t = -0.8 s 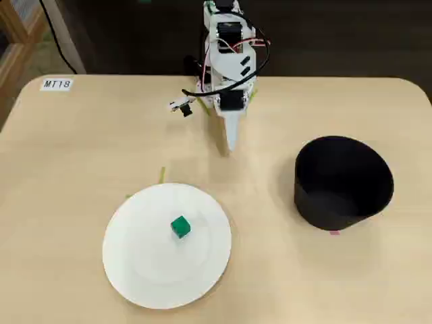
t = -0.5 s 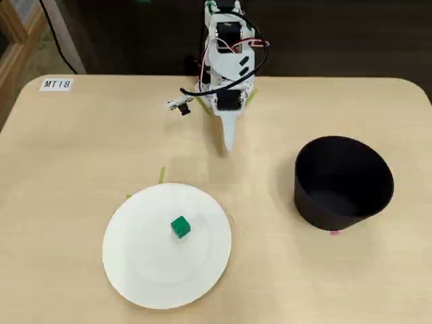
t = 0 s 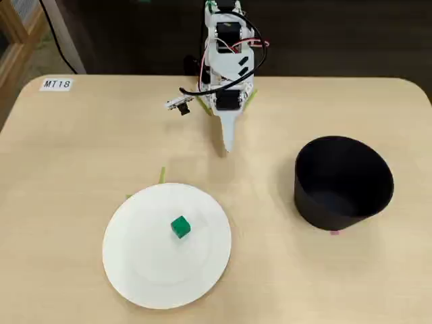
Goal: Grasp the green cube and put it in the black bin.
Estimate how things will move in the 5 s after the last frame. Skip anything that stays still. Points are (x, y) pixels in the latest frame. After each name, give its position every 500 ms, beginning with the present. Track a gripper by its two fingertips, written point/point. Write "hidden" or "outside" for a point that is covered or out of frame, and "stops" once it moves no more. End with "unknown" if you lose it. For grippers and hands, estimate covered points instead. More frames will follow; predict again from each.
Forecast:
green cube: (180, 227) (180, 227) (180, 227) (180, 227) (180, 227) (180, 227) (180, 227) (180, 227) (179, 230) (175, 230) (303, 192)
white robot gripper: (228, 151)/(228, 146) (242, 126)/(241, 121) (228, 175)/(229, 170) (197, 205)/(204, 197) (178, 230)/(192, 214) (171, 231)/(187, 213) (167, 229)/(184, 211) (170, 234)/(186, 217) (171, 237)/(185, 223) (169, 239)/(182, 225) (311, 201)/(300, 193)

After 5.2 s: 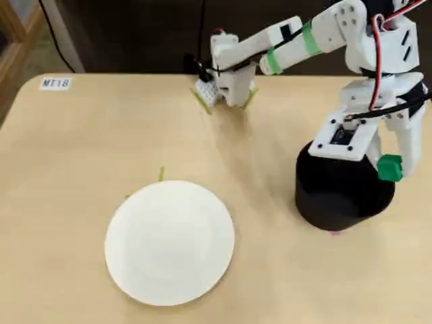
green cube: (389, 168) (356, 169) (333, 175) (333, 180) stops
white robot gripper: (407, 174)/(380, 171) (368, 179)/(348, 169) (342, 182)/(327, 169) (333, 172)/(320, 161) (267, 144)/(263, 137) (235, 142)/(235, 137) (231, 152)/(231, 147) (229, 156)/(229, 151) (230, 157)/(230, 152) stops

